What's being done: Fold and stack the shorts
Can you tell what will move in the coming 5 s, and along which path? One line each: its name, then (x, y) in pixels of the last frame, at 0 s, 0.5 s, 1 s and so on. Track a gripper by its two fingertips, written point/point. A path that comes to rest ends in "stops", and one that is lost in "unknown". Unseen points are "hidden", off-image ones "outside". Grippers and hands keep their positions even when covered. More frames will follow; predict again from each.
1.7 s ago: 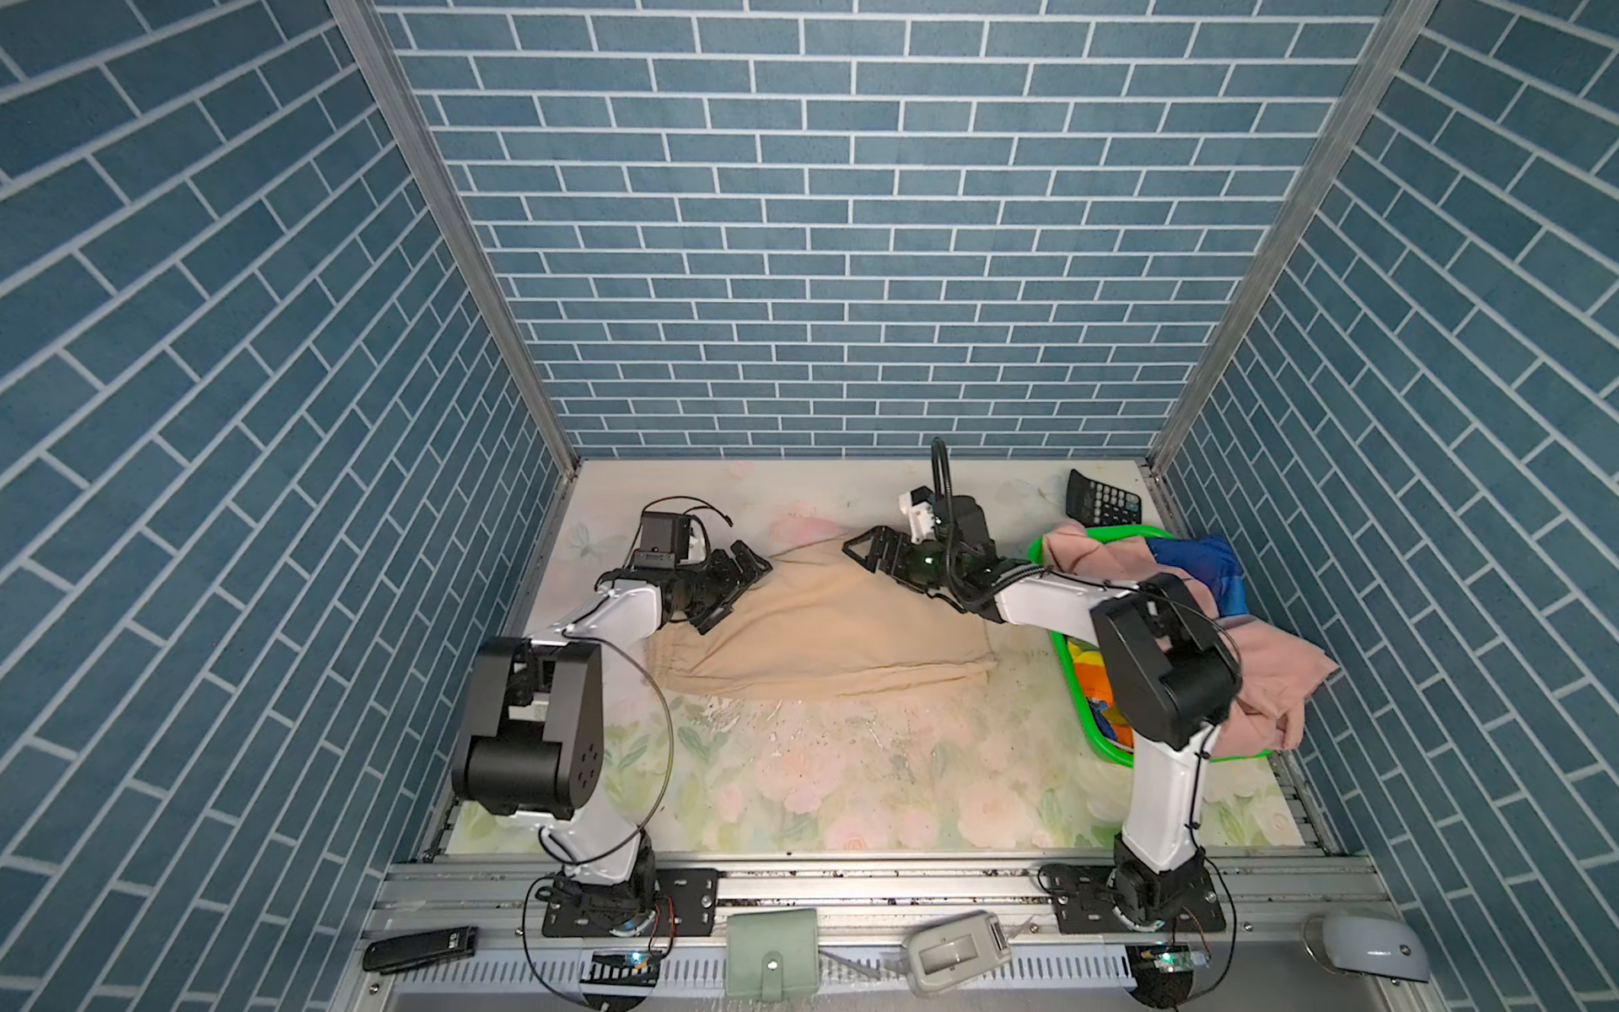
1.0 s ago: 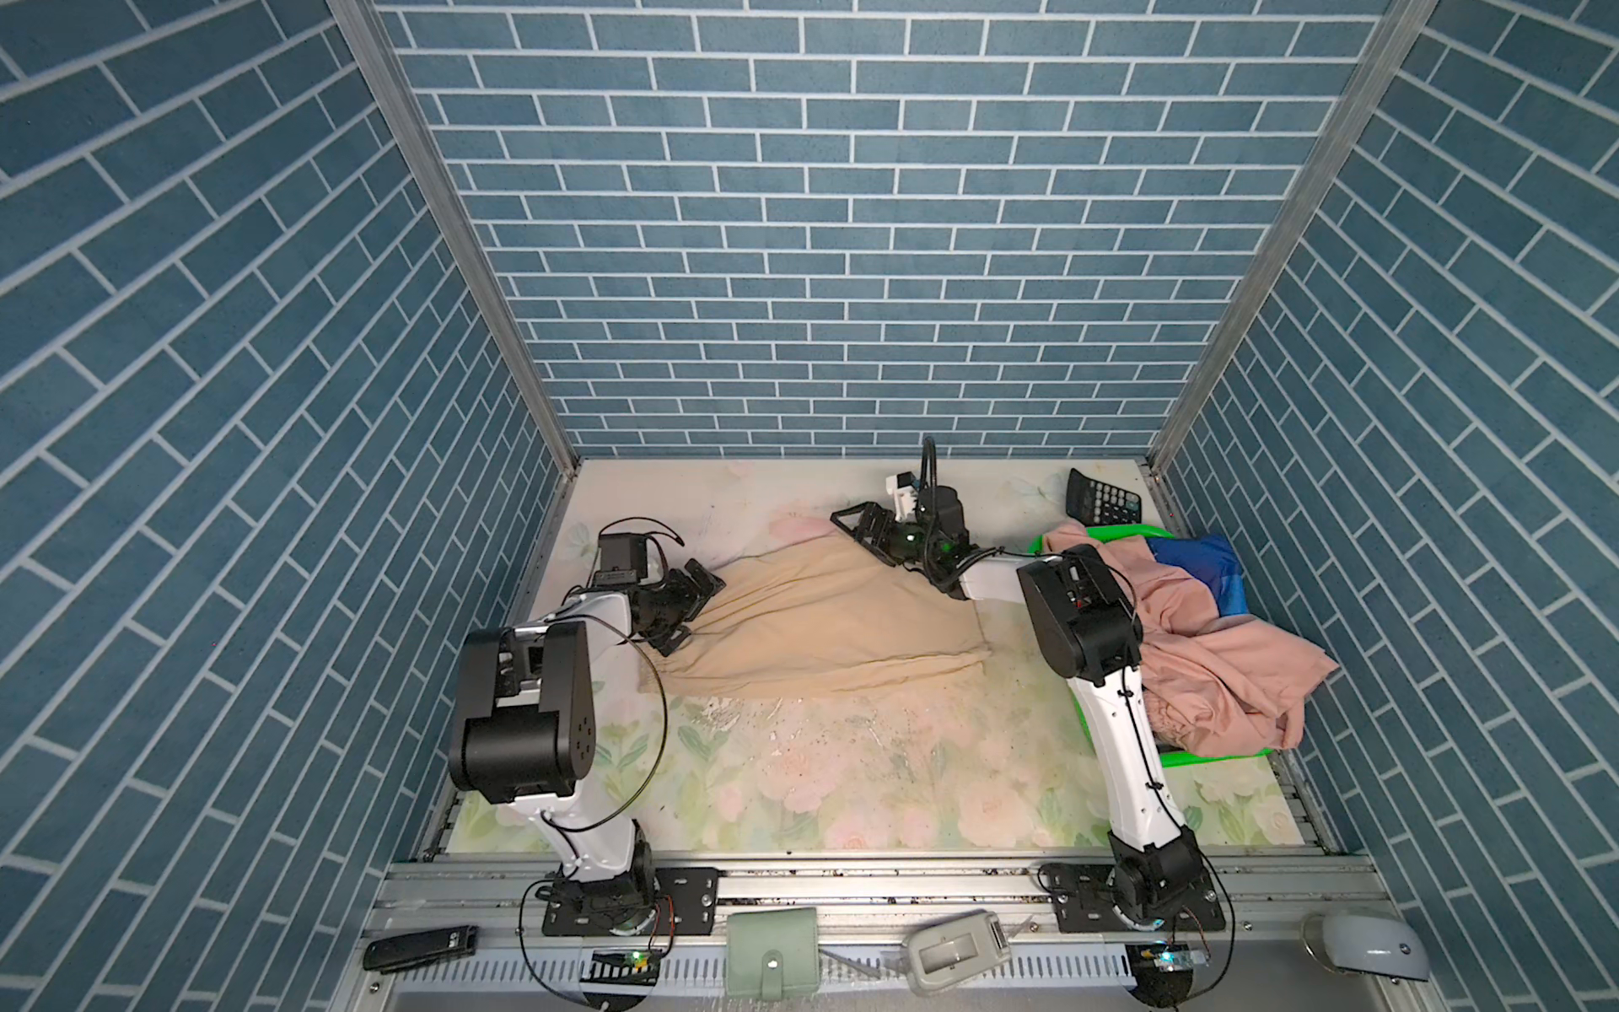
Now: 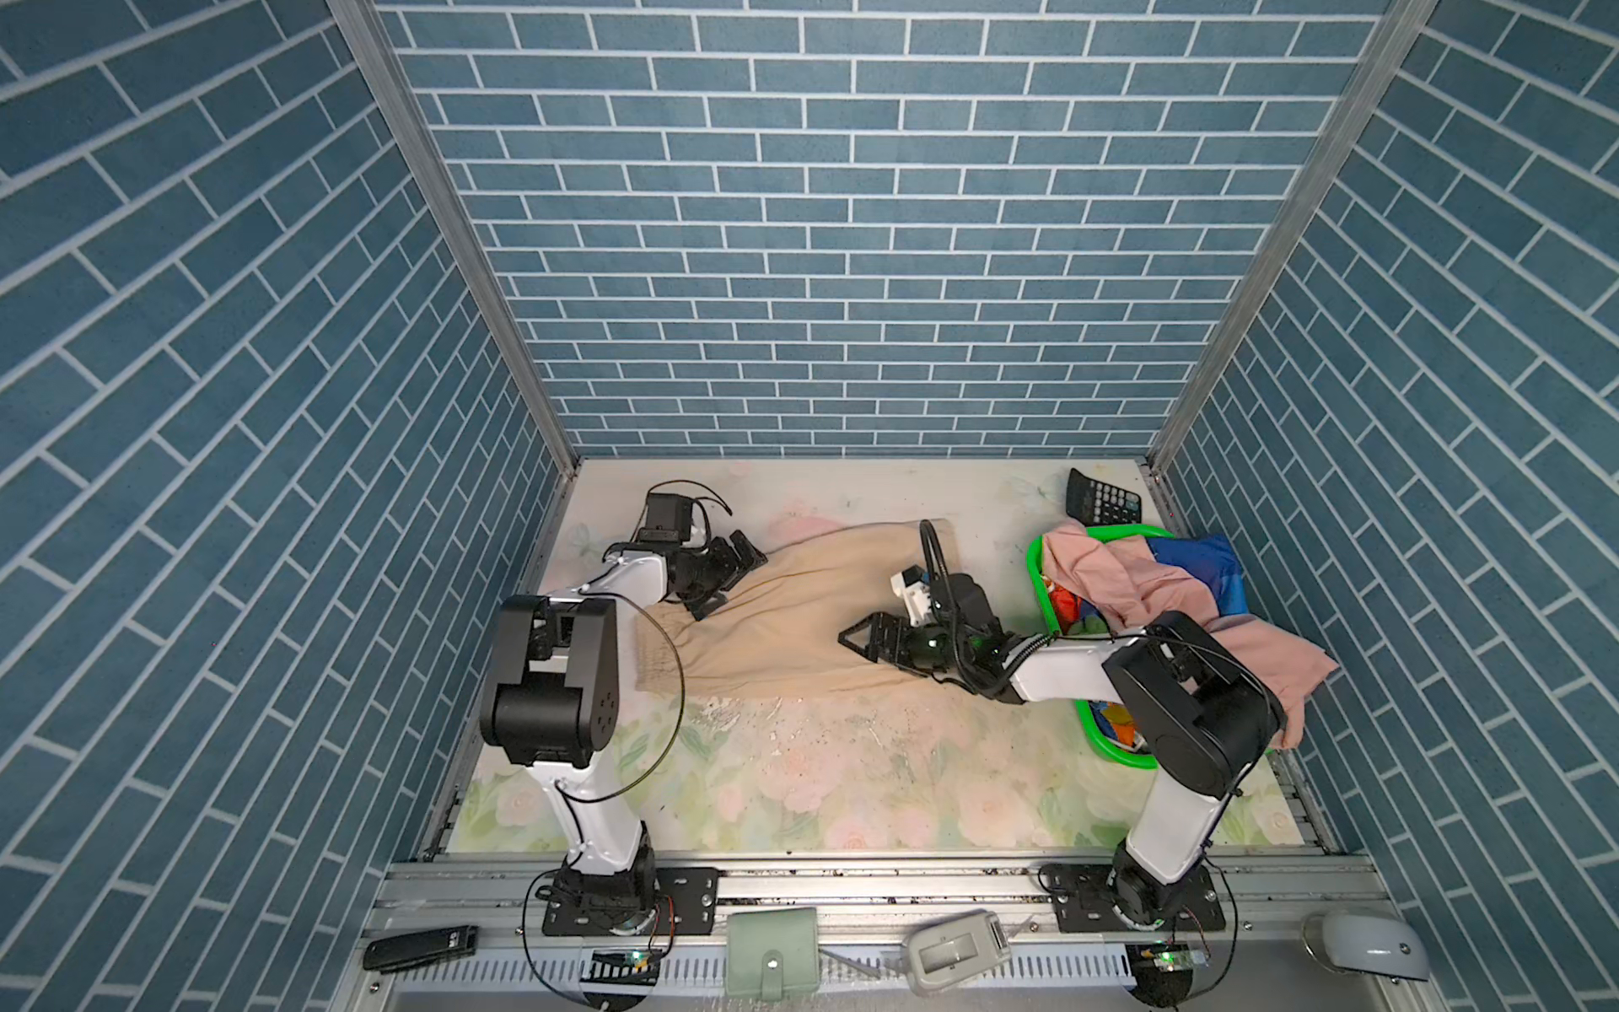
robot's left gripper: (729, 596)/(766, 559) (701, 605)/(738, 566) (631, 588)/(684, 556) (636, 652)/(679, 621) (655, 639)/(681, 620) (683, 625)/(684, 624) (700, 557)/(702, 557) stops
robot's right gripper: (842, 637)/(875, 652) (876, 666)/(909, 681) (904, 646)/(944, 658) (921, 644)/(963, 657) (925, 651)/(966, 666) (928, 660)/(969, 676) (896, 615)/(932, 631) (790, 570)/(819, 587) (764, 534)/(794, 554) (784, 498)/(812, 521) (810, 525)/(841, 545)

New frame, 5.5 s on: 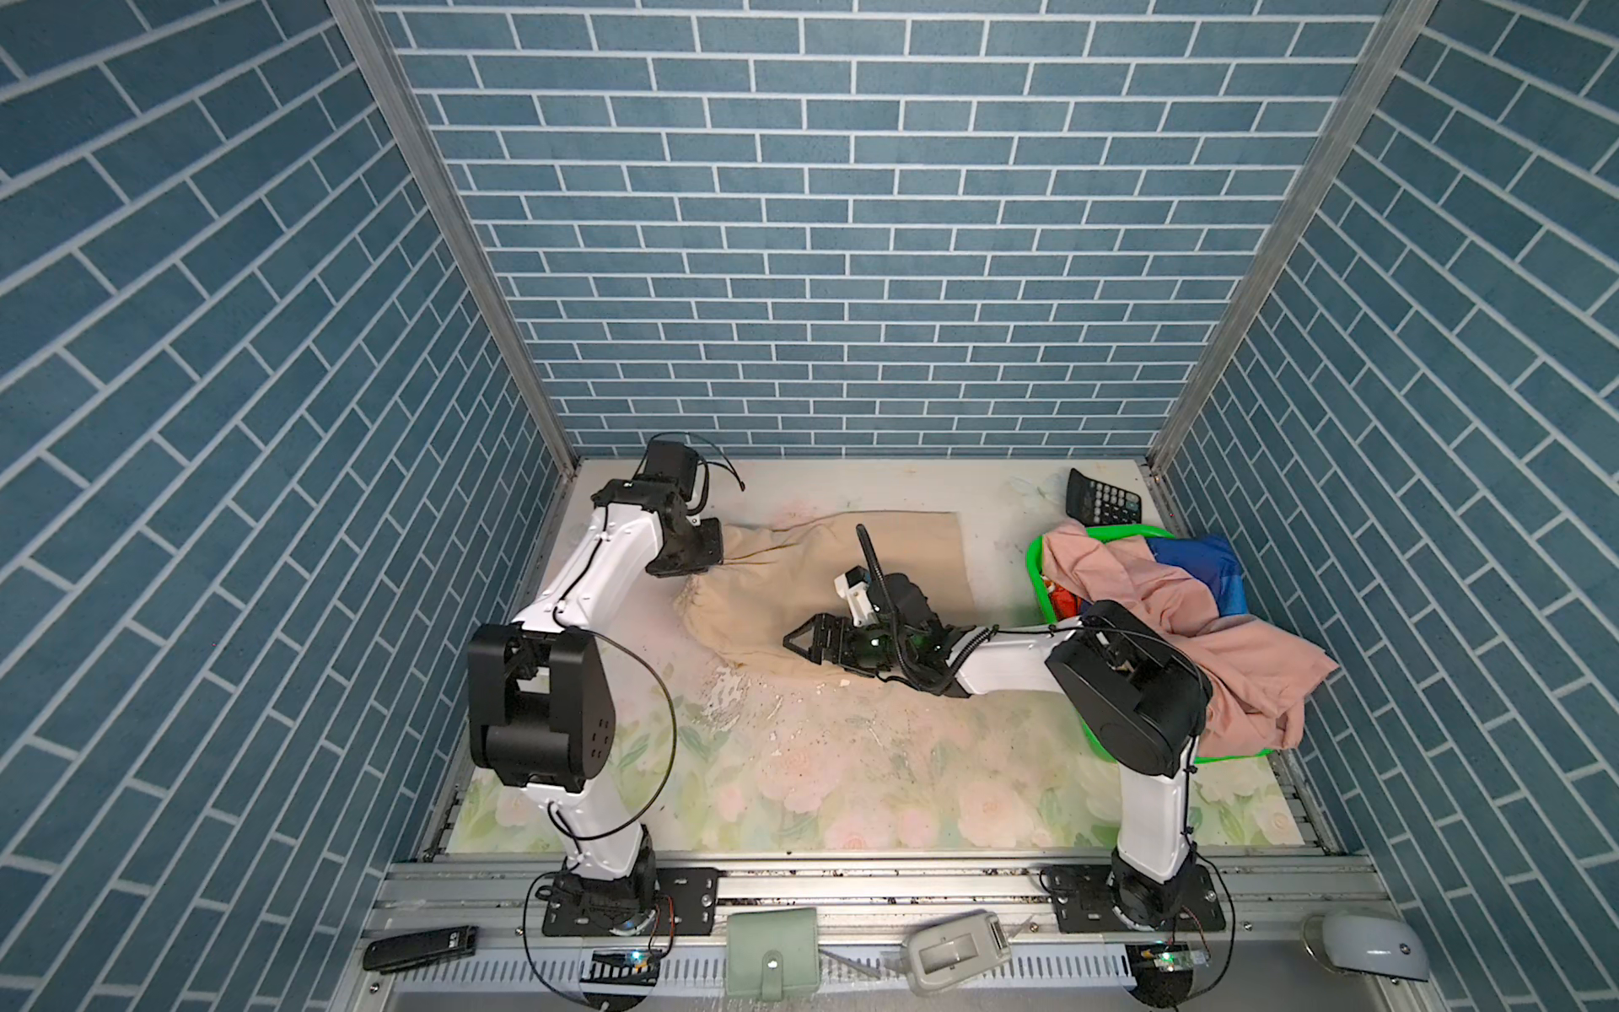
beige shorts: (837, 595) (836, 595) (836, 595) (839, 598) (845, 600) (854, 600) (860, 602) (860, 598) (860, 597) (867, 599) (878, 602)
robot's left gripper: (705, 563)/(707, 563) (720, 548)/(722, 548) (685, 548)/(687, 548) (704, 542)/(706, 543) (778, 543)/(780, 544) (825, 557)/(827, 557) (856, 575)/(857, 574) (850, 513)/(899, 491) (781, 555)/(827, 528) (827, 601)/(865, 569) (830, 616)/(867, 585)
robot's right gripper: (786, 642)/(821, 656) (847, 608)/(884, 625) (922, 622)/(971, 634) (914, 623)/(962, 634) (894, 619)/(941, 628) (879, 618)/(925, 626) (880, 623)/(926, 630) (893, 623)/(945, 626) (880, 623)/(933, 622) (922, 635)/(936, 635) (925, 632)/(958, 634)

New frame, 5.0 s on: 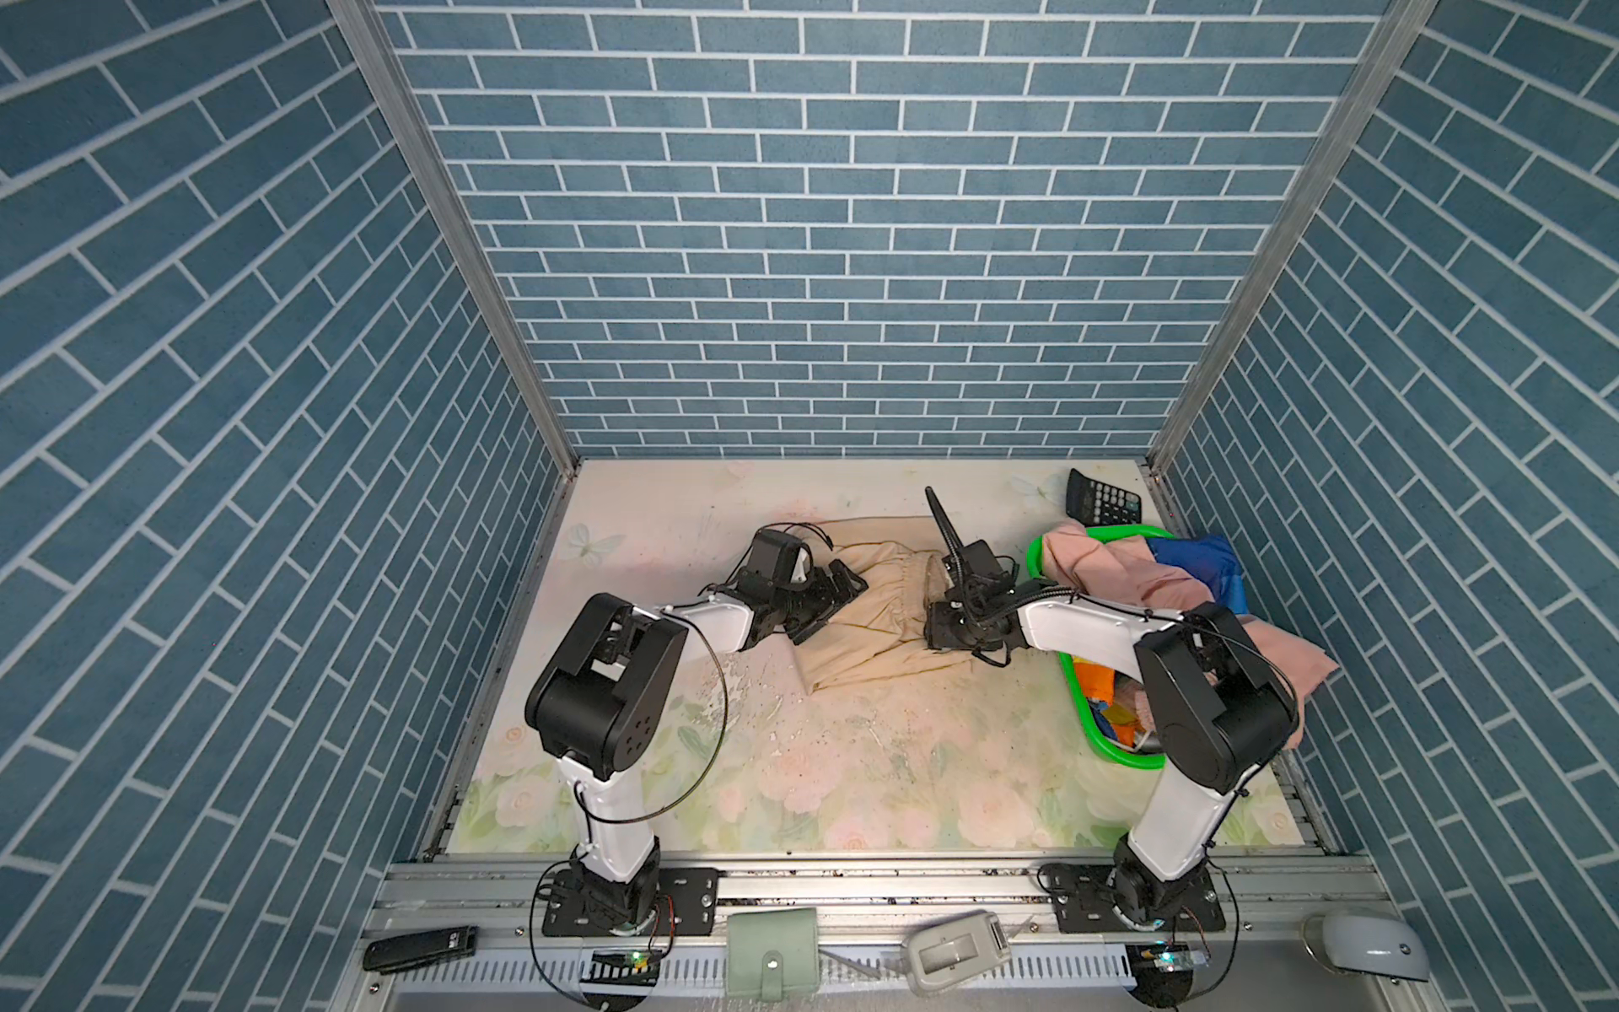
beige shorts: (878, 602) (878, 602) (878, 600) (878, 600) (878, 600) (878, 600) (881, 600) (835, 581) (700, 554) (650, 539) (629, 540)
robot's left gripper: (830, 616)/(867, 585) (828, 538)/(863, 509) (814, 555)/(846, 523) (806, 547)/(835, 514) (775, 539)/(806, 506) (779, 580)/(823, 560) (806, 627)/(834, 616) (786, 586)/(787, 586) (621, 546)/(622, 546) (566, 521)/(567, 521) (554, 548)/(555, 548)
robot's right gripper: (925, 632)/(958, 634) (862, 594)/(909, 596) (849, 616)/(890, 623) (884, 622)/(924, 631) (915, 631)/(960, 641) (938, 615)/(985, 627) (943, 616)/(991, 629) (936, 615)/(983, 627) (858, 607)/(904, 609) (820, 586)/(863, 588) (819, 594)/(861, 597)

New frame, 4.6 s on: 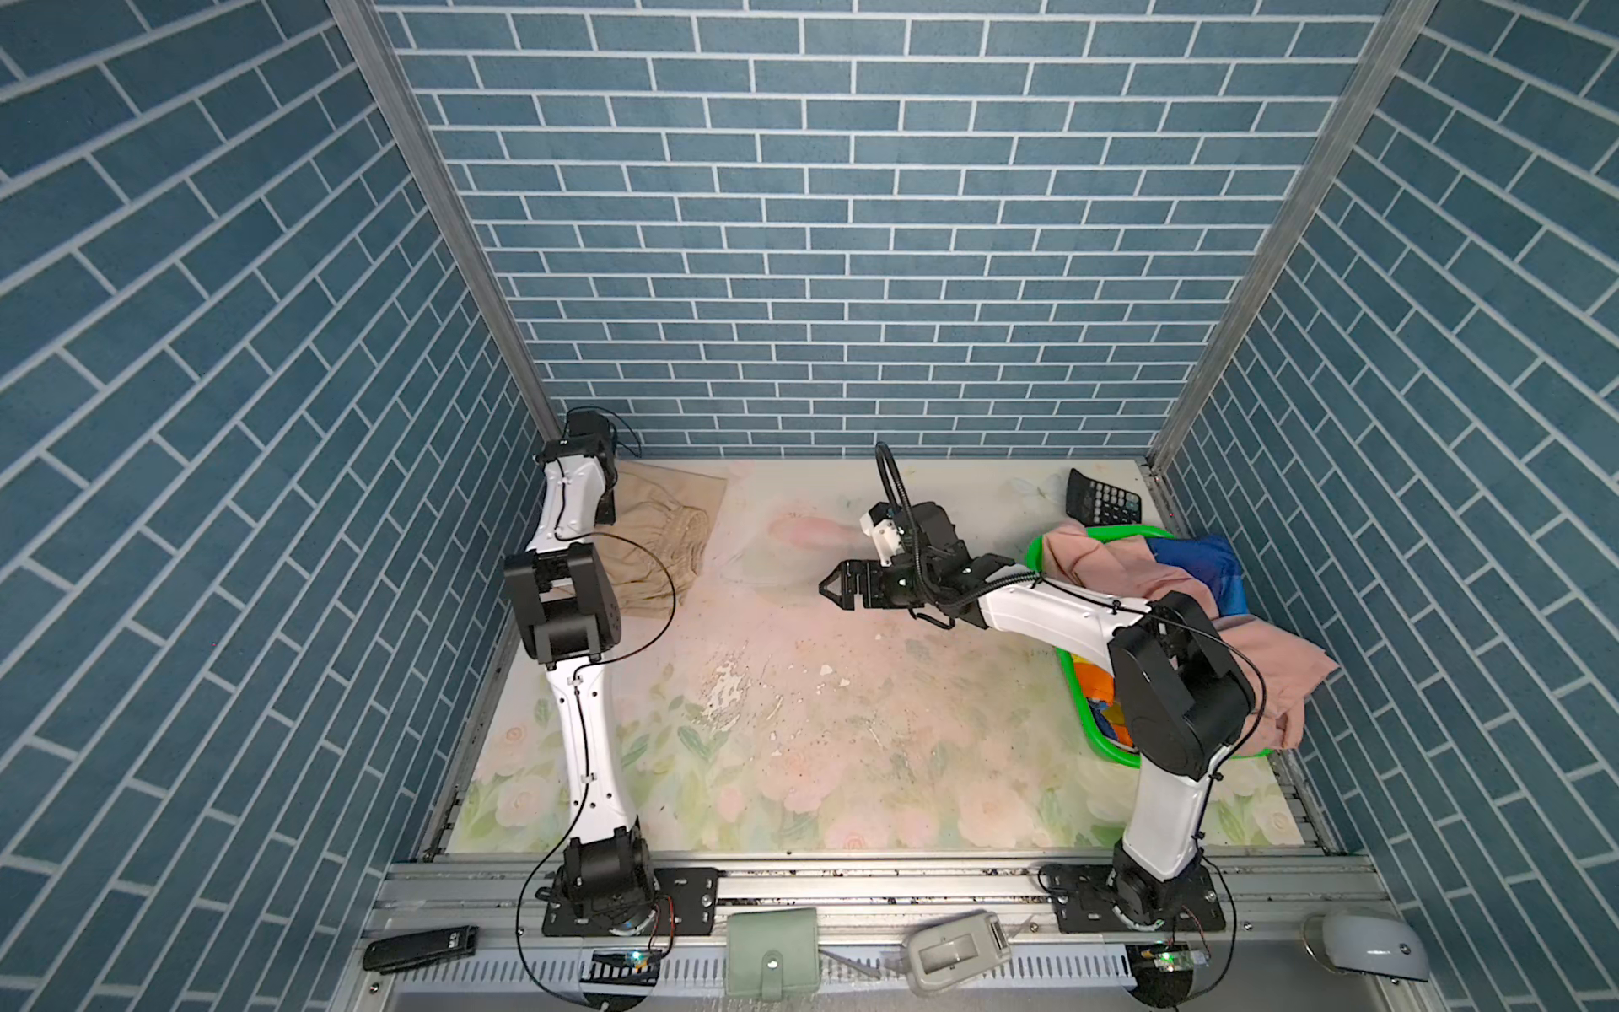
pink shorts: (1194, 645) (1194, 645) (1194, 645) (1194, 645) (1194, 645) (1192, 642) (1189, 638) (1168, 569) (1085, 545) (887, 559) (849, 558)
robot's left gripper: (568, 527)/(569, 527) (552, 549)/(553, 549) (551, 514)/(611, 504) (759, 465)/(828, 483) (904, 519)/(958, 564) (914, 522)/(967, 566) (932, 529)/(987, 574) (873, 491)/(938, 522) (787, 502)/(858, 520) (677, 567)/(748, 558) (722, 649)/(783, 635)
robot's right gripper: (819, 589)/(862, 591) (820, 597)/(862, 601) (844, 578)/(890, 579) (1023, 578)/(1086, 593) (1140, 639)/(1215, 675) (1142, 674)/(1187, 706) (1168, 654)/(1168, 654) (1165, 460)/(1165, 460) (1003, 385)/(1003, 385) (816, 520)/(837, 524) (894, 571)/(938, 582)

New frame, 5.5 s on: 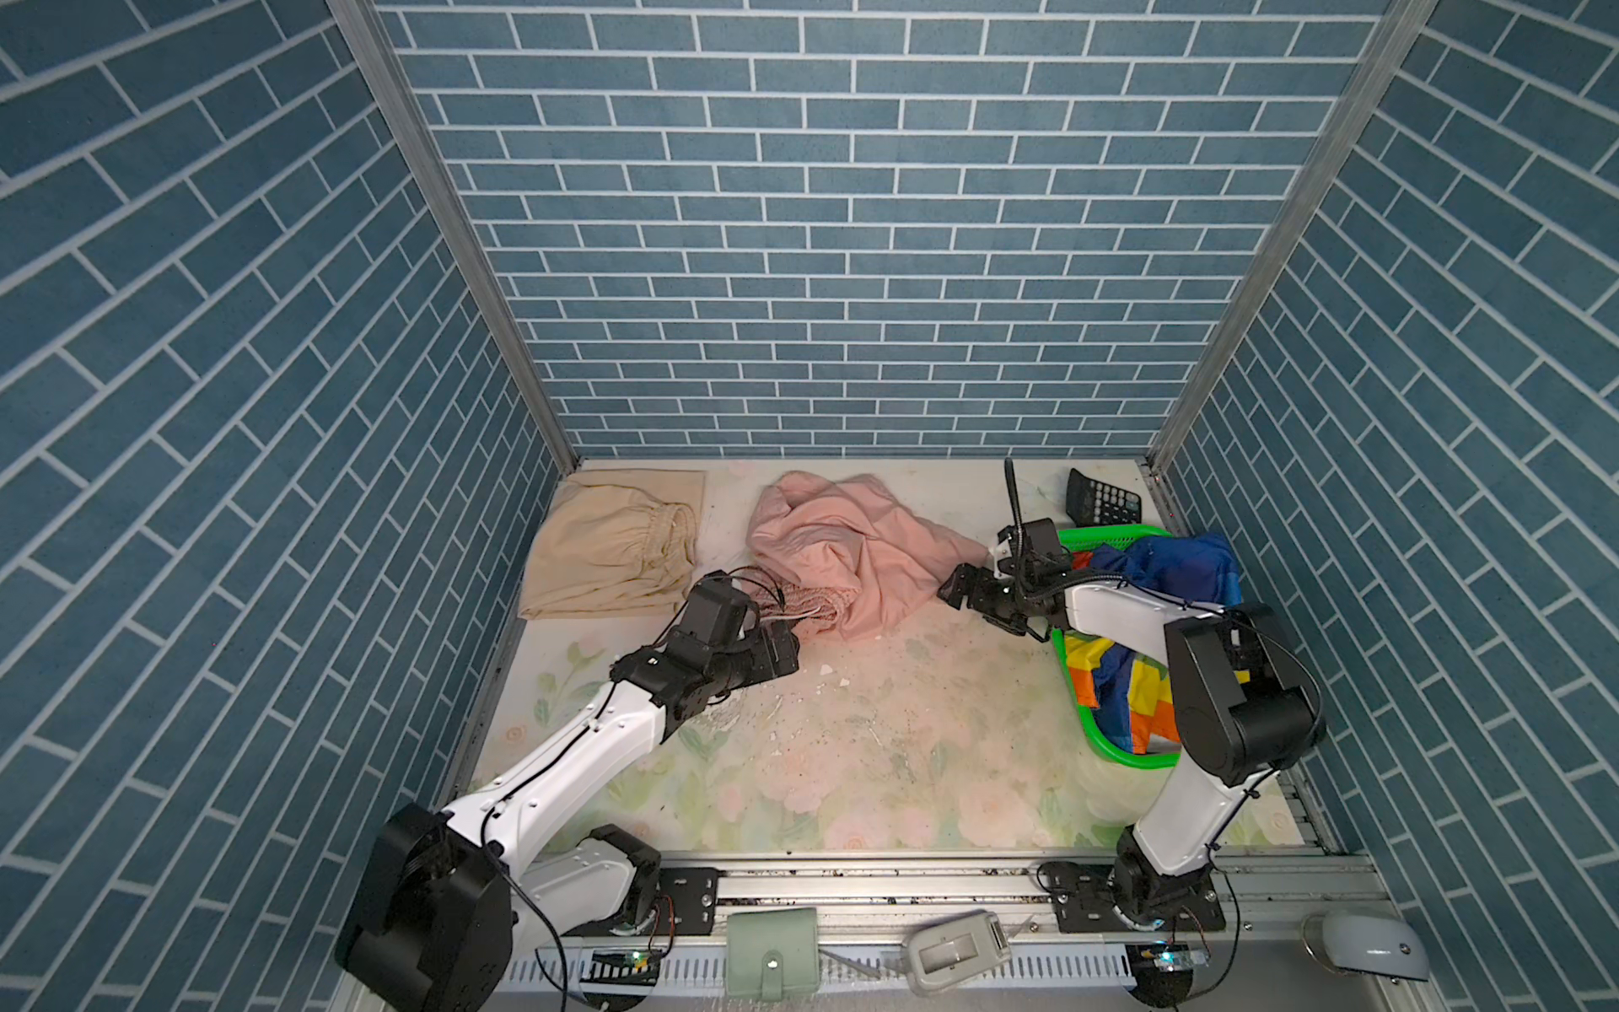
robot's left gripper: (741, 661)/(798, 644) (748, 671)/(803, 651) (766, 656)/(822, 638) (801, 616)/(859, 617) (721, 593)/(775, 582) (704, 582)/(762, 566) (764, 605)/(821, 591) (750, 618)/(804, 600) (733, 615)/(787, 595) (700, 683)/(753, 655) (717, 686)/(756, 654)
robot's right gripper: (938, 593)/(978, 614) (931, 576)/(956, 591) (893, 606)/(896, 607) (937, 615)/(938, 615) (938, 614)/(948, 616) (957, 605)/(996, 616) (971, 616)/(1008, 629) (974, 610)/(1002, 625) (979, 606)/(979, 606) (986, 583)/(986, 583) (1000, 544)/(1000, 544)

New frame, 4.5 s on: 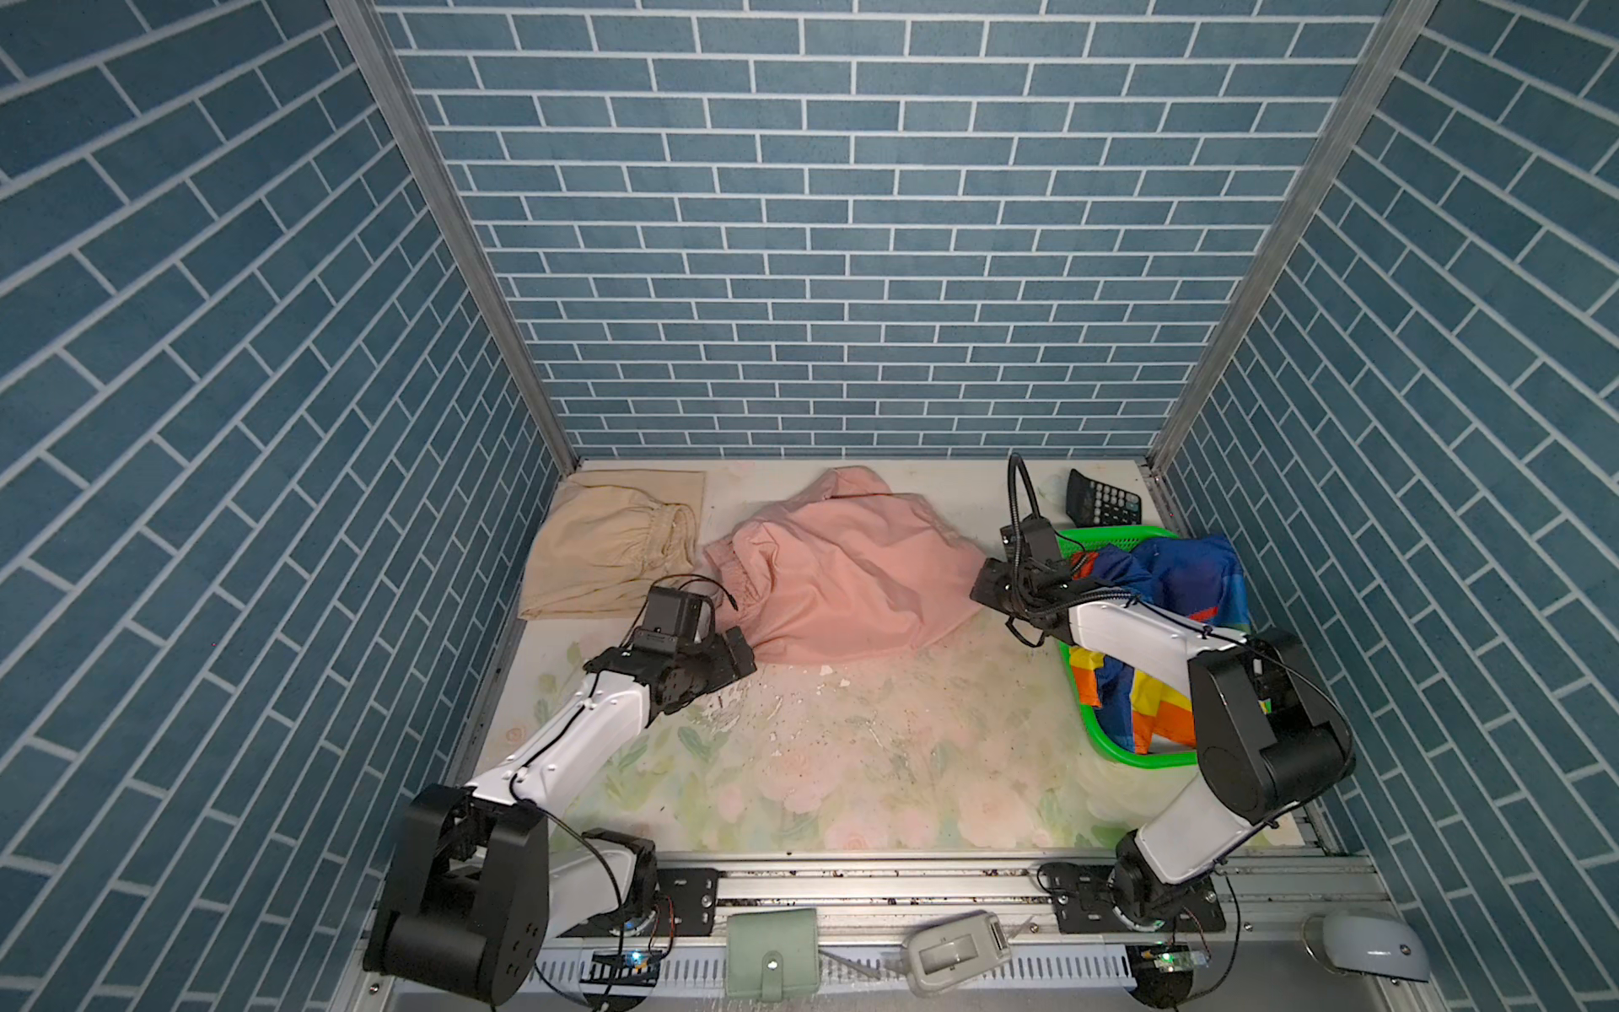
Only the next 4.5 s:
robot's left gripper: (700, 683)/(753, 655) (717, 686)/(756, 654) (736, 666)/(750, 654) (703, 591)/(705, 590) (699, 571)/(701, 569) (722, 660)/(741, 631) (723, 680)/(737, 655) (714, 708)/(733, 678) (733, 686)/(745, 668) (743, 645)/(744, 644)
robot's right gripper: (986, 583)/(986, 583) (1000, 544)/(1000, 544) (1004, 547)/(1004, 547) (1021, 528)/(1021, 528) (1024, 507)/(1024, 507) (1017, 558)/(1017, 558) (1014, 555)/(1014, 555) (1012, 554)/(1012, 554) (1009, 554)/(1009, 554) (1013, 538)/(1013, 538)

